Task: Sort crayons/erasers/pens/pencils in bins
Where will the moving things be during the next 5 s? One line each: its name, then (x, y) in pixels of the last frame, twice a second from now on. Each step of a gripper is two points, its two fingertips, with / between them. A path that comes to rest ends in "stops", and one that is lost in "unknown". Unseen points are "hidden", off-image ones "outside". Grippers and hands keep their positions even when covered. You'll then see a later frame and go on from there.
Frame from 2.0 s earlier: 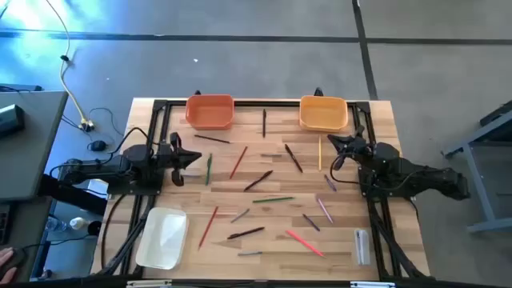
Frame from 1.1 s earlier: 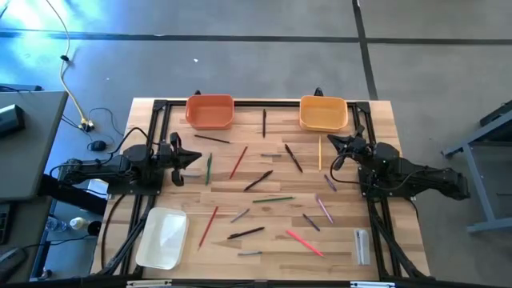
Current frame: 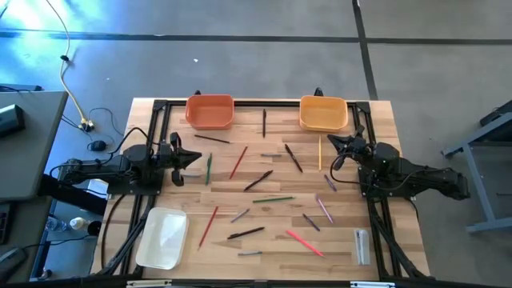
robot's right gripper: (327, 136)/(327, 136) (330, 132)/(330, 132) (335, 129)/(335, 129) (324, 134)/(324, 134) (313, 143)/(313, 143) (307, 157)/(307, 157) (304, 165)/(304, 165) (292, 168)/(292, 168) (292, 167)/(296, 163) (295, 166)/(300, 163) (298, 167)/(298, 167)

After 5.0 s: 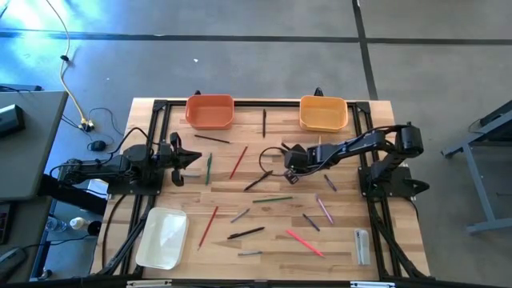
black pen: (293, 155) (294, 149) hidden hidden (322, 110) (323, 111) (323, 112) (323, 112) (323, 112) hidden hidden
robot's right gripper: (298, 167)/(298, 167) (302, 157)/(303, 157) (321, 124)/(322, 123) (332, 116)/(333, 116) (328, 114)/(329, 113) (330, 116)/(330, 115) (330, 114)/(331, 110) (332, 116)/(333, 115) (328, 114)/(328, 114) (324, 123)/(324, 123) (308, 140)/(308, 140)

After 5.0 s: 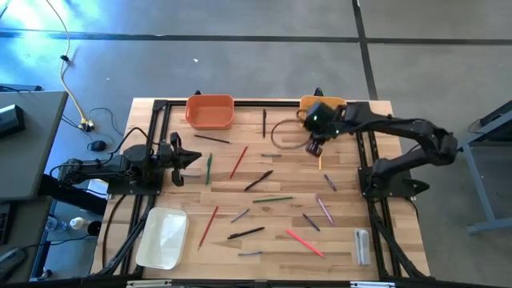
robot's right gripper: (308, 140)/(308, 140) (288, 162)/(288, 162) (297, 173)/(297, 173) (322, 177)/(323, 176) (326, 179)/(330, 177) (326, 183)/(329, 181) (336, 179)/(340, 177) (335, 174)/(340, 173) (334, 177)/(338, 175) (327, 178)/(331, 176) (326, 178)/(328, 177)

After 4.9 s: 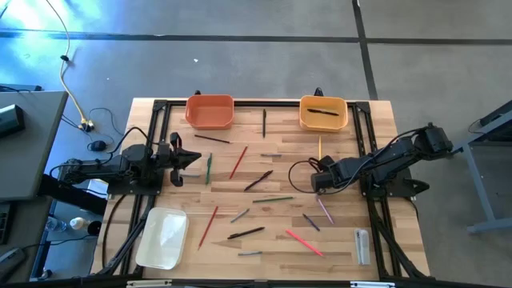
purple crayon: (330, 183) hidden hidden hidden (306, 174) (294, 169) (286, 165) (269, 164) (268, 145) (269, 134) (262, 145)
robot's left gripper: (201, 156)/(201, 156) (202, 155)/(202, 155) (201, 155)/(201, 155) (201, 157)/(201, 157) (201, 159)/(201, 159) (202, 161)/(202, 161) (201, 161)/(201, 161) (203, 162)/(203, 162) (207, 157)/(207, 157) (220, 146)/(220, 146) (235, 148)/(235, 150)
robot's right gripper: (326, 179)/(329, 177) (327, 179)/(328, 178) (327, 181)/(327, 181) (325, 178)/(325, 178) (304, 177)/(304, 177) (295, 171)/(295, 170) (288, 164)/(288, 164) (267, 164)/(267, 164) (266, 143)/(266, 142) (269, 131)/(269, 131) (266, 145)/(266, 144)

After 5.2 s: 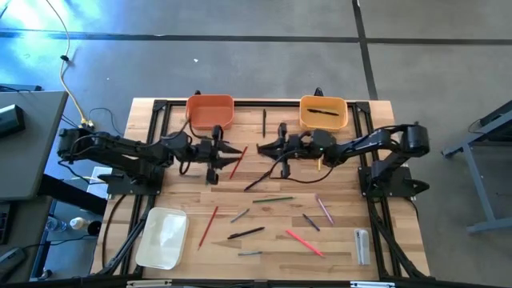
purple crayon: (258, 150) (253, 154) (247, 158) (244, 158) (243, 153) (243, 140) (234, 118) (222, 108) (220, 109) (222, 114) (222, 114)
robot's left gripper: (243, 153)/(242, 158) (245, 150)/(245, 159) (245, 150)/(244, 159) (251, 159)/(250, 165) (251, 162)/(251, 163) (242, 137)/(242, 138) (235, 104)/(235, 104) (228, 98)/(228, 98) (225, 105)/(225, 105) (224, 104)/(226, 106) (230, 92)/(231, 94)
robot's right gripper: (257, 150)/(257, 150) (248, 155)/(248, 155) (248, 159)/(248, 159) (246, 163)/(246, 162) (245, 162)/(245, 161) (247, 160)/(248, 150) (262, 150)/(262, 150) stops

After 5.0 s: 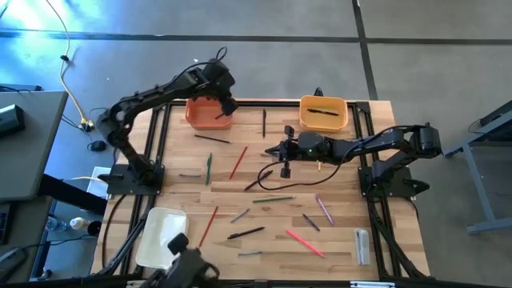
robot's left gripper: (230, 92)/(231, 94) (236, 117)/(236, 117) (239, 159)/(239, 160) (250, 184)/(250, 185) (256, 197)/(255, 202) (257, 197)/(256, 203) (254, 199)/(253, 201) (253, 200)/(253, 200) (255, 199)/(255, 199) stops
robot's right gripper: (265, 151)/(265, 151) (266, 153)/(266, 153) (269, 160)/(269, 160) (272, 170)/(272, 170) (275, 176)/(275, 176) (275, 176)/(275, 176) (275, 176)/(275, 176) (280, 186)/(280, 186) (290, 206)/(290, 199) stops

